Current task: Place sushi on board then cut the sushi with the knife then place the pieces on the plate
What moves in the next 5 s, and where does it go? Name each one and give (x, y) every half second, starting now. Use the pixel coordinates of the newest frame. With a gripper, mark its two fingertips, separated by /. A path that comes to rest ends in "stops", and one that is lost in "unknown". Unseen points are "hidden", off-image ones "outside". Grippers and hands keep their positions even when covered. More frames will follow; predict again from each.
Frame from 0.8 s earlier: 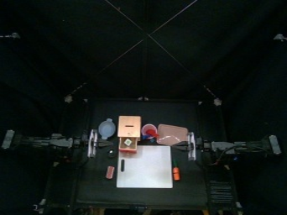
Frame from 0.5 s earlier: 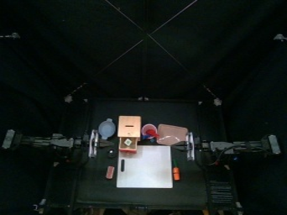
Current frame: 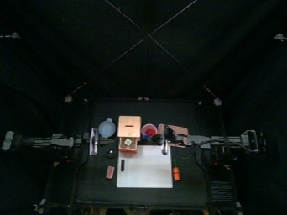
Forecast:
white and green toy sushi roll: (128, 142) (128, 142) (128, 142) (128, 142) (128, 142) hidden hidden hidden hidden (128, 142) (138, 144)
robot's left gripper: (112, 141)/(112, 141) (112, 139)/(112, 139) (112, 137)/(112, 137) (109, 128)/(109, 128) stops
robot's right gripper: (150, 140)/(151, 140) (134, 146)/(137, 137) (129, 146)/(134, 138) (127, 146)/(132, 138) (126, 146)/(131, 139) (124, 146)/(130, 139) (123, 147)/(129, 139) (123, 145)/(128, 138) (123, 144)/(127, 138) (122, 142)/(127, 135) (139, 147)/(142, 138)

